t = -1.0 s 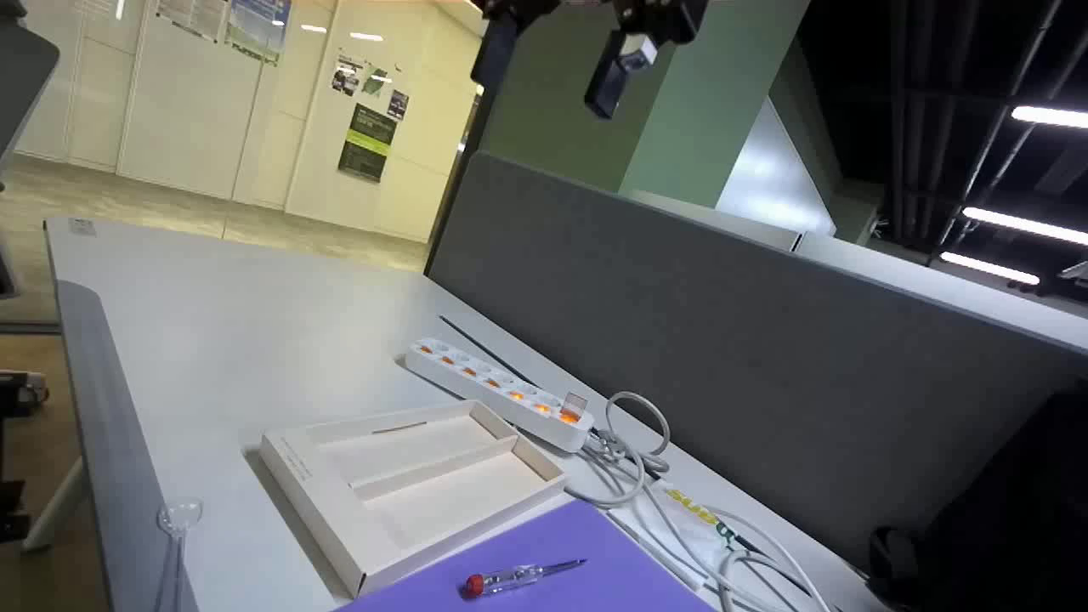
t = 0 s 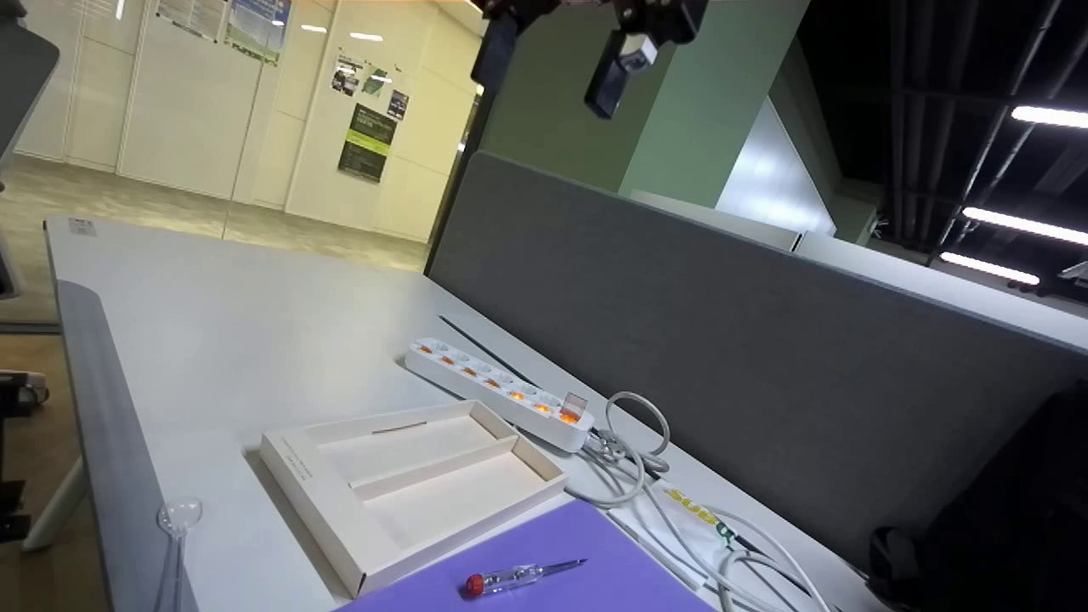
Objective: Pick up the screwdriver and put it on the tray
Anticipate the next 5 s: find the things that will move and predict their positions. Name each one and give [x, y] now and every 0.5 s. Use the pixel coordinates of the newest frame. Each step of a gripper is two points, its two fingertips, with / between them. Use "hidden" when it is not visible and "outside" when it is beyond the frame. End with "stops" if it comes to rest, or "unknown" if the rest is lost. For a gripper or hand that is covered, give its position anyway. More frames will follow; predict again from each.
gripper: [597, 108]/[492, 86] [596, 127]/[492, 101] [627, 224]/[531, 185] [644, 330]/[560, 278] [620, 410]/[549, 345] [594, 443]/[531, 375] [601, 507]/[538, 425] outside/[520, 512] outside/[501, 537] outside/[505, 549] outside/[514, 571]

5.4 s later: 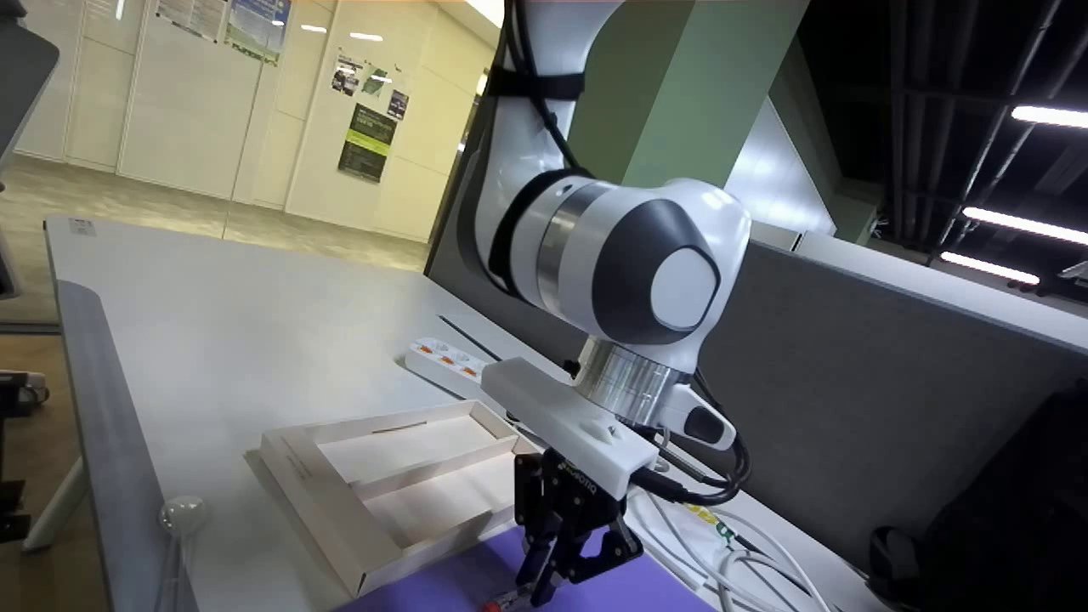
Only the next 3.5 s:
clear screwdriver with red cap: [529, 590] [520, 547] [483, 456] [423, 432] [405, 454] [395, 490] [400, 504] [409, 503]
gripper: [539, 599]/[527, 585] [536, 560]/[525, 548] [489, 451]/[479, 441] [420, 440]/[410, 428] [407, 466]/[397, 453] [390, 517]/[381, 502] [399, 523]/[383, 497] [441, 519]/[398, 456]

